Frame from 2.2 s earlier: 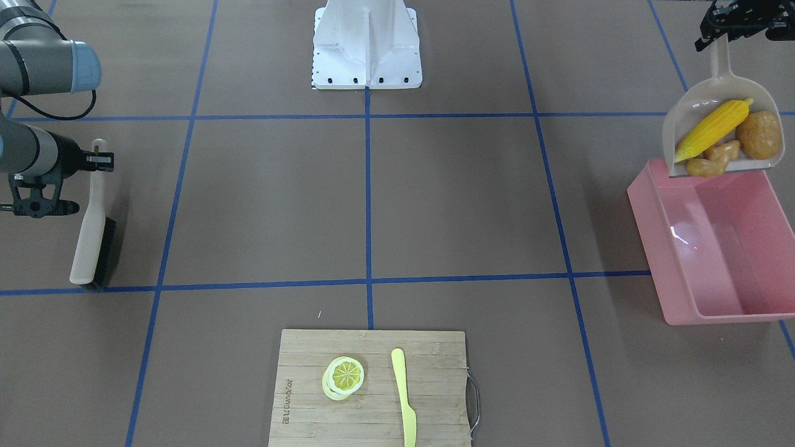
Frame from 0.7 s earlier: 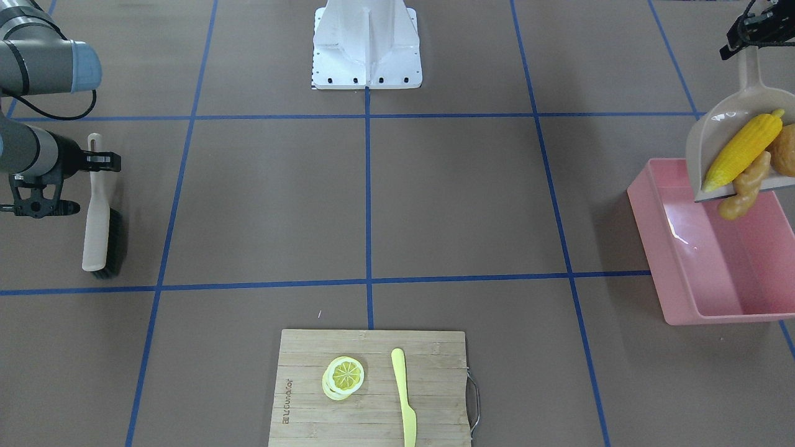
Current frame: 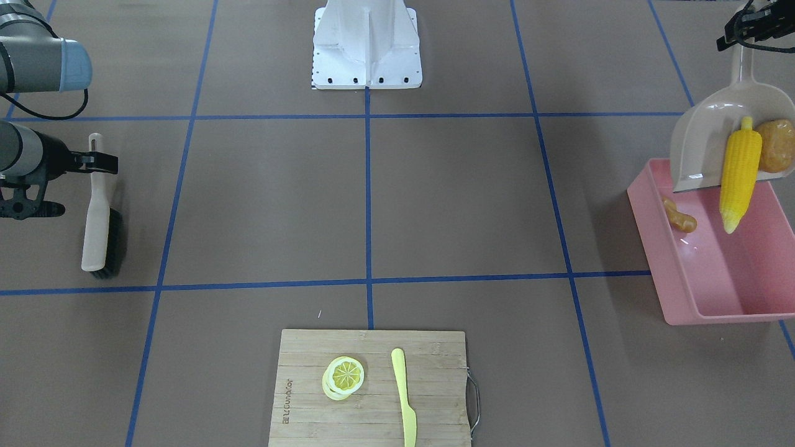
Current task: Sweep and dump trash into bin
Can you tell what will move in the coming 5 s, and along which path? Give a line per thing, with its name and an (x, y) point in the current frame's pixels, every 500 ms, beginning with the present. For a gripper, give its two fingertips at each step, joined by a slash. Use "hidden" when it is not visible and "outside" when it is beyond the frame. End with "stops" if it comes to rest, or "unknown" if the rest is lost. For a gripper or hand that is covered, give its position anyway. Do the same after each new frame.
white dustpan: (735, 130) (737, 125) (738, 120) (742, 120) (746, 132) (751, 156) (755, 180) (706, 181) (639, 173) (582, 167) (550, 167)
yellow corn cob: (739, 175) (735, 242) (732, 303) stops
brown potato: (776, 145) (754, 211) (733, 270) stops
robot's left gripper: (723, 46)/(722, 46) (738, 35)/(737, 35) (741, 27)/(740, 27) (742, 24)/(742, 24) (757, 37)/(757, 37) (786, 71)/(786, 71) (758, 101)/(757, 101) (730, 99)/(730, 99) (667, 108)/(666, 107) (616, 117)/(616, 117) (589, 144)/(589, 144)
robot's right gripper: (120, 169)/(73, 169) (55, 187)/(1, 188) outside outside outside outside outside stops

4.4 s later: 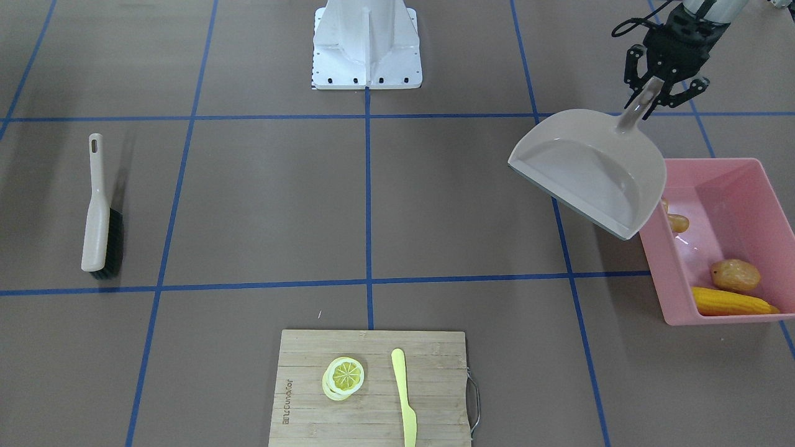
white dustpan: (591, 168) (560, 167) (528, 167) (504, 169) (500, 179) (497, 185) stops
robot's left gripper: (630, 114)/(630, 114) (594, 136)/(594, 135) (584, 154)/(584, 154) (572, 165)/(572, 165) (566, 172)/(565, 170) (569, 183)/(562, 151) (581, 178)/(566, 140) (649, 188)/(606, 157) (790, 167)/(733, 159) outside outside

